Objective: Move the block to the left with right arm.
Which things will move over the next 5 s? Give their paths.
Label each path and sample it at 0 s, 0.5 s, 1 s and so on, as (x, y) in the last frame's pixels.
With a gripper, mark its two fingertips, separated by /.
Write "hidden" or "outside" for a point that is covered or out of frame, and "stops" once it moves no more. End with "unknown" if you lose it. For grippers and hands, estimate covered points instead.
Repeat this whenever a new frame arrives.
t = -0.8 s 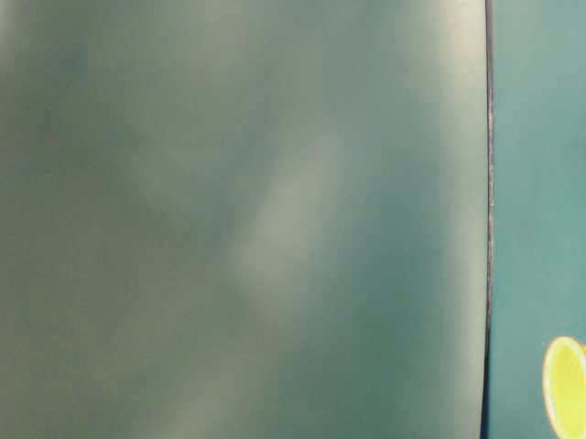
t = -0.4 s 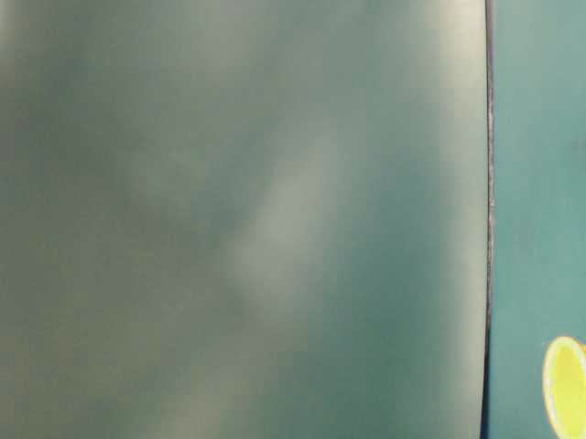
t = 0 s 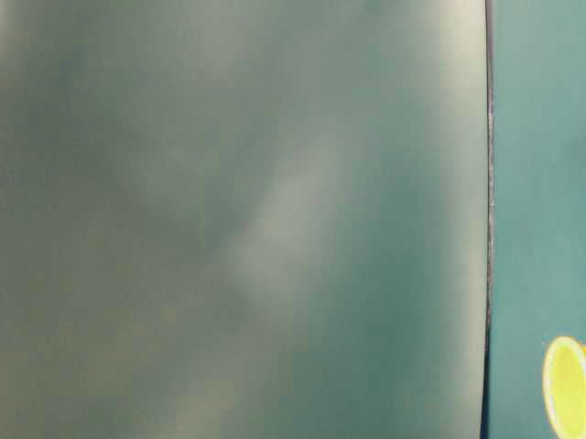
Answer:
orange block: hidden hidden hidden hidden hidden hidden hidden hidden (449, 79) (407, 165) (378, 254)
black and white robot gripper: outside (261, 35)/(250, 46) (461, 92)/(441, 108) outside outside outside outside outside (456, 71)/(435, 84) (411, 158)/(398, 166) (381, 250)/(373, 253)

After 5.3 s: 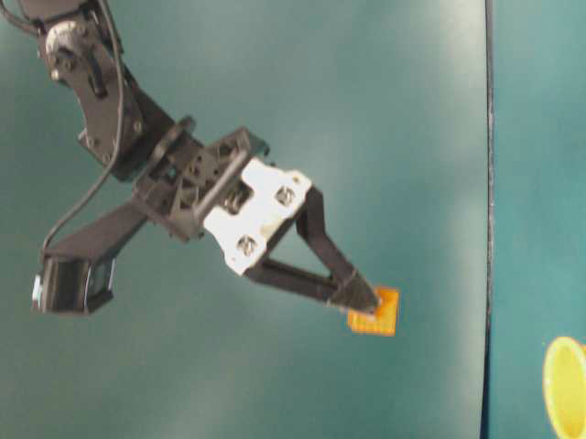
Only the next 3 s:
orange block: (374, 311) (390, 368) (396, 433) (400, 437) (400, 437) hidden hidden
black and white robot gripper: (376, 307)/(372, 308) (394, 368)/(389, 361) (399, 437)/(393, 429) outside outside outside outside

